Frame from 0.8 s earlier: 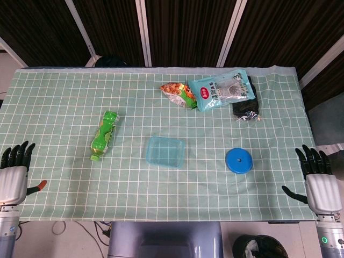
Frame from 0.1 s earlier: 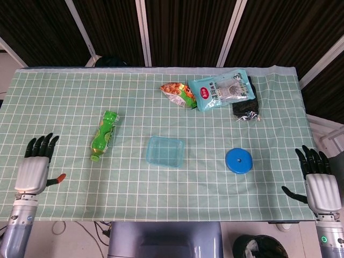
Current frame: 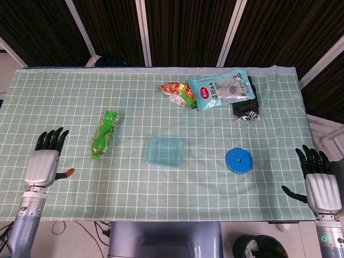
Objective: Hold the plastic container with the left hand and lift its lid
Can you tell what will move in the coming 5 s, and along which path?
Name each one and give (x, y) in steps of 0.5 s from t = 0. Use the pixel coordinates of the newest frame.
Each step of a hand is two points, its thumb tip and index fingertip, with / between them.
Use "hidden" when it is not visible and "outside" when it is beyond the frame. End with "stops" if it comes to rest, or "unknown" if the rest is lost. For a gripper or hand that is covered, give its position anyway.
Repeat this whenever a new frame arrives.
translucent blue lid: (166, 152) (166, 152) (166, 152) (166, 152) (168, 152) (182, 157) (187, 161) (188, 167) (189, 171) stops
clear plastic container: (166, 153) (166, 153) (166, 153) (166, 153) (168, 154) (182, 158) (187, 162) (188, 168) (188, 172) stops
left robot hand: (74, 169)/(69, 130) (124, 160)/(127, 122) (150, 167)/(159, 131) (157, 168)/(167, 133) (166, 170)/(177, 136) (176, 172)/(193, 142) (179, 175)/(200, 147) (180, 181)/(202, 154) (181, 184)/(203, 157) stops
right robot hand: (282, 187)/(296, 149) (281, 184)/(296, 147) (281, 182)/(297, 145) (280, 183)/(297, 146) (279, 183)/(296, 146) (272, 182)/(286, 145) (232, 189)/(238, 151) (206, 198)/(208, 160) (196, 196)/(202, 159) (193, 193)/(200, 156) (192, 192)/(200, 155)

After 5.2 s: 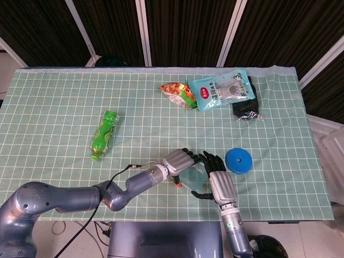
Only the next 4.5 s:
translucent blue lid: (190, 173) (190, 171) (190, 171) (190, 171) (191, 170) (193, 170) (195, 166) (197, 164) (208, 152) (220, 139)
left robot hand: (182, 186)/(202, 159) (181, 185)/(203, 159) (181, 186)/(203, 160) (181, 187)/(203, 160) (182, 189)/(204, 161) (183, 188)/(206, 158) (180, 182)/(202, 152) (170, 178)/(192, 147) (155, 167)/(174, 133) (131, 164)/(144, 126)
right robot hand: (191, 192)/(199, 154) (191, 189)/(200, 151) (191, 189)/(200, 151) (191, 189)/(199, 150) (191, 184)/(199, 147) (196, 179)/(203, 158) (198, 174)/(204, 175) (198, 172)/(205, 173) (210, 153)/(214, 148) (236, 144)/(250, 119)

